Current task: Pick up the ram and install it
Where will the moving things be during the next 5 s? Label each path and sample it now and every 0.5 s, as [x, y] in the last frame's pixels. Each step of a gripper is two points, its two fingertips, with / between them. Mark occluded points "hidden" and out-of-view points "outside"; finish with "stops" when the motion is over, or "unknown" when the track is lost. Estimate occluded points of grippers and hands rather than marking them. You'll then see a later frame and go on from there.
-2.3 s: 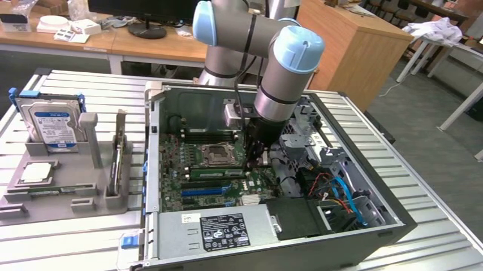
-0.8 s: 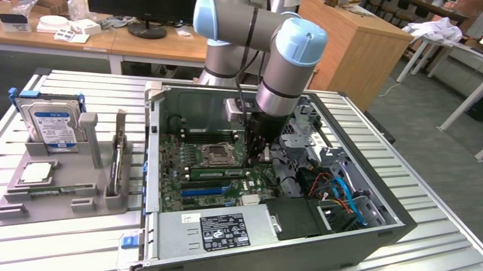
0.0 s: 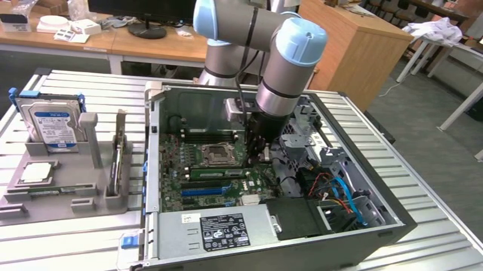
black robot gripper: [249, 168]/[249, 166] [247, 167]/[247, 165] [244, 167]/[244, 165] [241, 167]/[241, 165] [239, 167]/[239, 165] [236, 168]/[236, 165] [234, 168]/[234, 166] [231, 168]/[231, 166] [229, 168]/[229, 166] stops

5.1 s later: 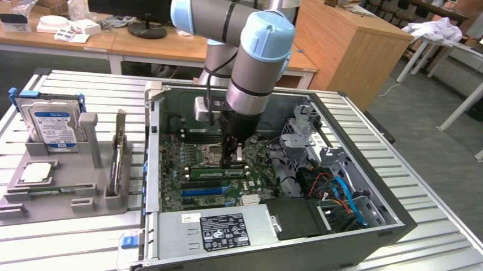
black robot gripper: [225, 168]/[225, 166] [223, 168]/[223, 166] [220, 168]/[220, 166] [218, 168]/[218, 166] [217, 168]/[217, 166] [215, 168]/[215, 166] [214, 169]/[214, 166] [213, 169]/[213, 167] stops

